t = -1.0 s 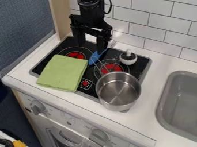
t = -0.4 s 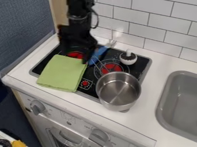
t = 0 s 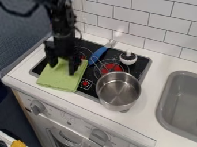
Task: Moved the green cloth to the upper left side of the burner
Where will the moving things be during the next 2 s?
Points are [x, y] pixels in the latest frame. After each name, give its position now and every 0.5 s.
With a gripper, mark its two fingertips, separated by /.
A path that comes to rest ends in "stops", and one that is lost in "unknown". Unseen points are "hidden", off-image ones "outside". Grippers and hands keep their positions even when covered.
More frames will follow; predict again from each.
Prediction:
green cloth: [63, 73] [65, 65] [68, 59] [73, 55] [78, 50]
black robot gripper: [52, 67]/[72, 75] [55, 61]/[72, 68] [59, 53]/[75, 59] [66, 42]/[82, 48] [72, 31]/[88, 36]

